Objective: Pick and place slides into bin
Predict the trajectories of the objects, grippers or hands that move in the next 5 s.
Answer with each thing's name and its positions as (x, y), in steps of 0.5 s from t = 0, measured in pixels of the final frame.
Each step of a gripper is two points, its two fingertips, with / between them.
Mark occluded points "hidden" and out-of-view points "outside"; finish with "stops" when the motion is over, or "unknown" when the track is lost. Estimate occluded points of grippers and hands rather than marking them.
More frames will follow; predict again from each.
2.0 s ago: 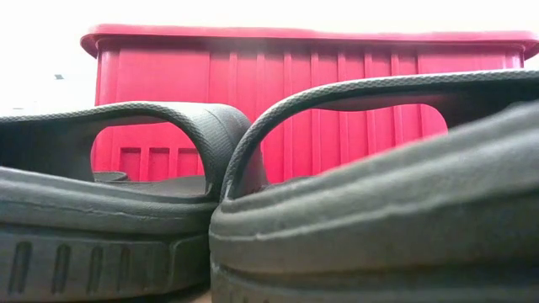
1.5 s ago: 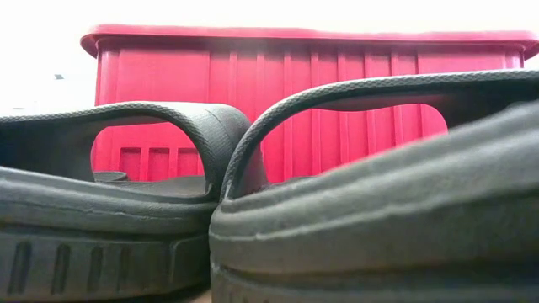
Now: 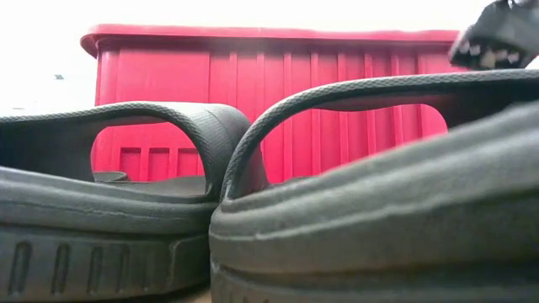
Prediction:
dark gray slide sandal: (381, 197) (381, 197) (381, 197) (381, 196) (383, 192) (385, 188) stops
dark gray slide sandal: hidden hidden hidden hidden hidden (495, 30) (455, 3) hidden hidden hidden hidden

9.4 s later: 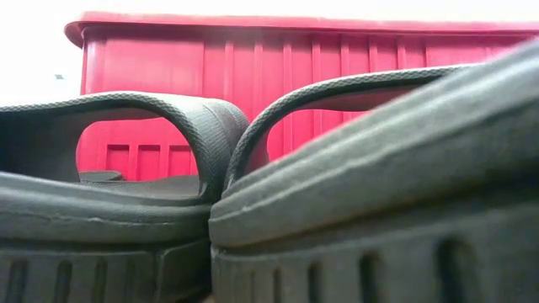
dark gray slide sandal: (386, 187) (386, 187) (386, 187) (386, 187) (386, 187) (383, 196) (397, 88) hidden hidden hidden hidden
left gripper: outside outside outside outside (399, 47)/(347, 153) (405, 73)/(366, 159) outside outside outside outside outside

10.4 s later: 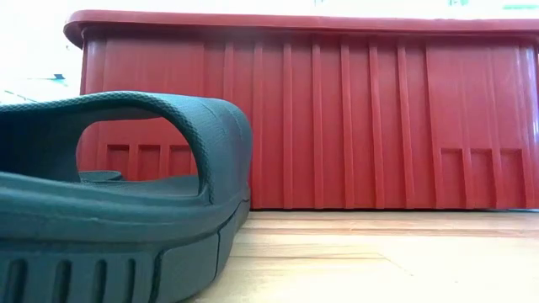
right gripper: outside outside outside outside outside outside (257, 32)/(263, 38) (295, 34)/(303, 35) outside outside outside

